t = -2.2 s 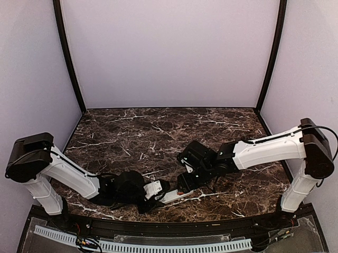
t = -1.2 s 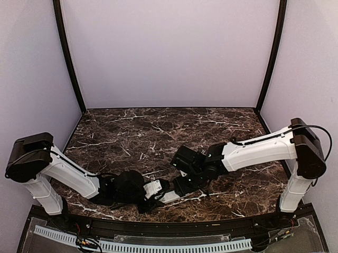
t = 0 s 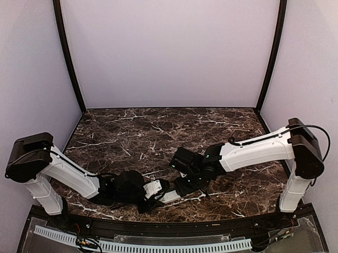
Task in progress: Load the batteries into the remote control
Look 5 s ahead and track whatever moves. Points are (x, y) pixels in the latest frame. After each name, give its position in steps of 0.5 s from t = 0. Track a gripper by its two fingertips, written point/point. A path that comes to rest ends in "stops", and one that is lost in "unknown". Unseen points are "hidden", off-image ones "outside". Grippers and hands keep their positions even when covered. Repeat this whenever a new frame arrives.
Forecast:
robot's right gripper: (177, 191)/(188, 187) (180, 192)/(190, 187) (180, 192)/(190, 187) (178, 191)/(189, 185) (173, 186)/(183, 180) (183, 187)/(183, 187) (179, 192)/(179, 192) (178, 193)/(178, 193) (180, 191)/(180, 191) (181, 191)/(181, 191) (178, 171)/(178, 171)

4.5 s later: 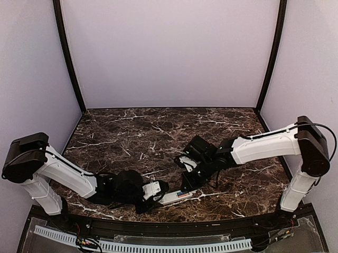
white remote control: (173, 197) (176, 201) (178, 207) stops
robot's left gripper: (160, 198)/(162, 205) (162, 200)/(163, 208) (165, 205)/(164, 213) (164, 191)/(164, 209) (126, 145)/(140, 156) (119, 150)/(134, 158) (124, 151)/(138, 160) (125, 151)/(138, 161) (125, 151)/(138, 161) (130, 157)/(142, 168) (124, 154)/(137, 165)
robot's right gripper: (181, 190)/(181, 190) (178, 171)/(179, 171) (186, 178)/(192, 174) (183, 178)/(190, 171) (171, 173)/(178, 166) (175, 187)/(182, 185) (179, 191)/(184, 189) (181, 191)/(181, 191) (177, 194)/(177, 194) (176, 193)/(179, 192) (172, 184)/(171, 172)

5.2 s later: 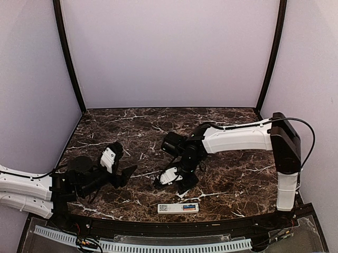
small white battery cover: (183, 191) hidden hidden hidden hidden hidden hidden (182, 133) hidden hidden (177, 139)
robot's left gripper: (124, 154)/(136, 166) (126, 155)/(139, 168) (126, 155)/(139, 168) (126, 156)/(139, 168) (129, 157)/(140, 170) (135, 158)/(145, 173) (129, 151)/(141, 165) (127, 137)/(142, 147) (152, 119)/(166, 127) (175, 128)/(186, 136) (167, 136)/(177, 143)
robot's right gripper: (180, 194)/(174, 183) (182, 200)/(175, 192) (180, 197)/(177, 194) (178, 193)/(176, 190) (175, 189)/(173, 185) (171, 183)/(170, 181) (171, 153)/(171, 143) (185, 104)/(192, 102) (184, 123)/(192, 122) (185, 125)/(190, 126) (176, 133)/(180, 133)

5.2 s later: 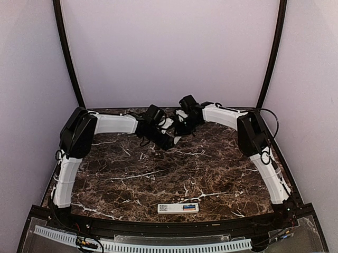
small white battery cover: (177, 139) (171, 154) (171, 154) (171, 154) hidden hidden hidden (168, 159) (163, 164) (159, 173) (155, 189)
robot's left gripper: (163, 138)/(173, 146) (161, 145)/(171, 153) (164, 146)/(176, 154) (167, 152)/(173, 156) (163, 162)/(166, 165) (168, 153)/(176, 161) (169, 155)/(172, 158) (164, 162)/(166, 164) (157, 166)/(159, 169) (155, 172)/(157, 174) (150, 193)/(154, 197)
robot's right gripper: (174, 135)/(177, 135) (169, 147)/(173, 146) (188, 122)/(193, 122) (192, 131)/(198, 130) (192, 136)/(198, 135) (193, 140)/(199, 139) (194, 139)/(200, 138) (191, 145)/(198, 144) (184, 149)/(190, 149) (177, 157)/(183, 157) (176, 159)/(182, 158)

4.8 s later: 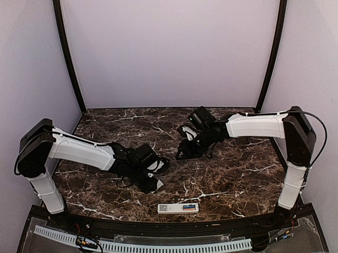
small white battery cover: (157, 186) (150, 195) (150, 196) hidden hidden (152, 200) (150, 204) (148, 207) (146, 210) stops
robot's left gripper: (153, 187)/(155, 189) (141, 196)/(146, 200) (139, 195)/(147, 205) (145, 190)/(152, 200) (145, 198)/(150, 204) (145, 202)/(148, 205) (139, 215)/(143, 218) (129, 212)/(136, 219) (130, 210)/(138, 220) (132, 212)/(140, 224) (131, 210)/(138, 221)
robot's right gripper: (176, 158)/(182, 158) (175, 160)/(181, 160) (172, 164)/(178, 163) (176, 168)/(182, 167) (178, 170)/(184, 168) (179, 173)/(186, 172) (174, 179)/(180, 177) (160, 189)/(163, 188) (149, 204)/(151, 203) (150, 208)/(152, 207) (148, 207)/(150, 206)

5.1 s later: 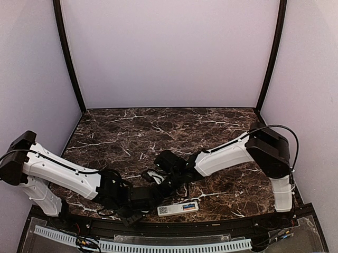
small white battery cover: (145, 211) (145, 211) hidden hidden hidden hidden hidden hidden (151, 202) (153, 198) (155, 194)
robot's left gripper: (131, 210)/(138, 220) (133, 208)/(141, 220) (142, 205)/(150, 216) (143, 203)/(151, 213) (140, 207)/(147, 216) (139, 209)/(146, 217) (142, 211)/(146, 216) (141, 213)/(144, 216) (142, 207)/(145, 210) (147, 197)/(150, 201) (151, 194)/(154, 198)
robot's right gripper: (147, 206)/(149, 206) (149, 205)/(151, 204) (154, 197)/(157, 197) (166, 191)/(170, 190) (168, 185)/(172, 184) (170, 184)/(174, 183) (171, 184)/(176, 183) (172, 185)/(176, 183) (172, 185)/(176, 183) (163, 186)/(169, 185) (160, 188)/(164, 189)

